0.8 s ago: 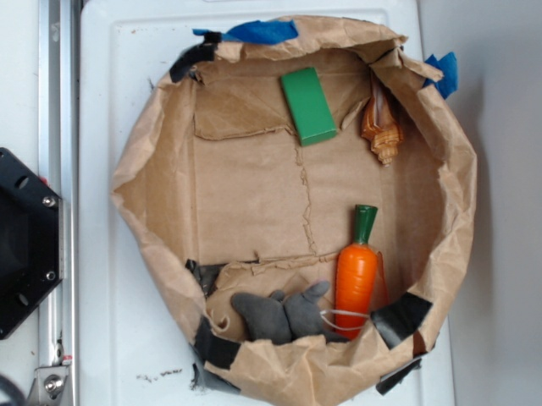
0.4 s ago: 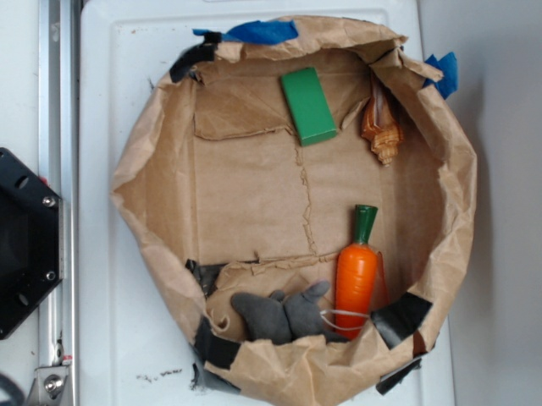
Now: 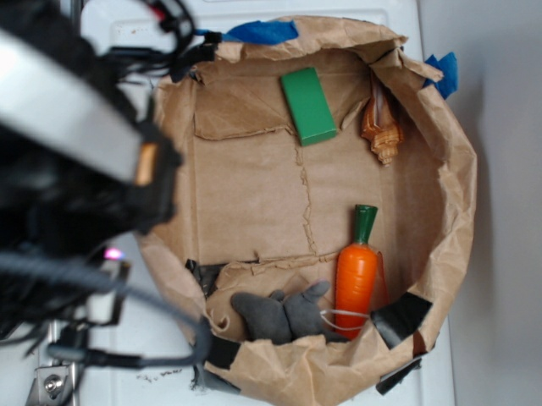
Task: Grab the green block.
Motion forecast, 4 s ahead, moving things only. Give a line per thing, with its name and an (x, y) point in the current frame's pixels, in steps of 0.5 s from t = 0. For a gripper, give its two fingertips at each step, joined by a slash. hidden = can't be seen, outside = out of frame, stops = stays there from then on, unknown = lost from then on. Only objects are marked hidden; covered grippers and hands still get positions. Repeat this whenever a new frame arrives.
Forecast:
brown conch shell: (382, 124) (382, 124) (382, 124) (382, 124) (382, 124) (382, 124) (385, 128) (388, 133) (388, 134)
robot's right gripper: (129, 148)/(111, 273) (293, 138)/(237, 220) (318, 131)/(255, 191) (346, 125)/(287, 172) (362, 107)/(302, 151) (353, 99)/(292, 141) (343, 109)/(286, 148) (341, 119)/(297, 150) (344, 123)/(299, 156)

